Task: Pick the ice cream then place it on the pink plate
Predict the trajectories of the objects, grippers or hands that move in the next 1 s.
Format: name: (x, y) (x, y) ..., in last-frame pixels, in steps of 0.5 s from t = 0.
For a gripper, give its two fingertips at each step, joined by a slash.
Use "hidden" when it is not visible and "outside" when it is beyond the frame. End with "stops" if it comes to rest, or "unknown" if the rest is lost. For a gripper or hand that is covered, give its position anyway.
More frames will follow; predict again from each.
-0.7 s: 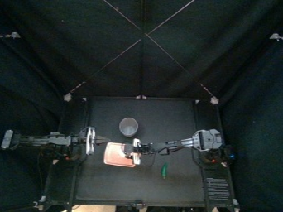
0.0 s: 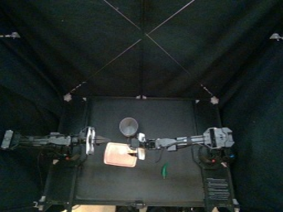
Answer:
right gripper: (128, 154)/(127, 142) (149, 147)/(145, 135) (164, 152)/(162, 140)

